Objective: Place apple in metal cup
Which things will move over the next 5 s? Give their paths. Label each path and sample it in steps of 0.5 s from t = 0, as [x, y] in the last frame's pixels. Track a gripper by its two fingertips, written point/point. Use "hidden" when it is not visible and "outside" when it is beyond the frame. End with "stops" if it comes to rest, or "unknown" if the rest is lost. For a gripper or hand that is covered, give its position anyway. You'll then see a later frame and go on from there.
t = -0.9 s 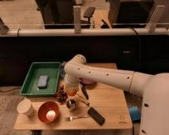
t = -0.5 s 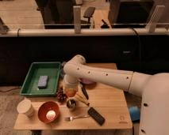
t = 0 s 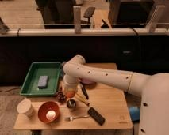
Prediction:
red apple: [70, 93] [69, 94] [68, 98] [69, 100] [70, 100] [69, 101] [70, 102] stops
robot's right gripper: [67, 92]/[66, 93] [67, 94]/[66, 94] [66, 97]/[64, 97] [67, 99]/[64, 100] [73, 99]/[59, 102] [76, 98]/[57, 102] [75, 97]/[57, 101] [76, 97]/[57, 101] stops

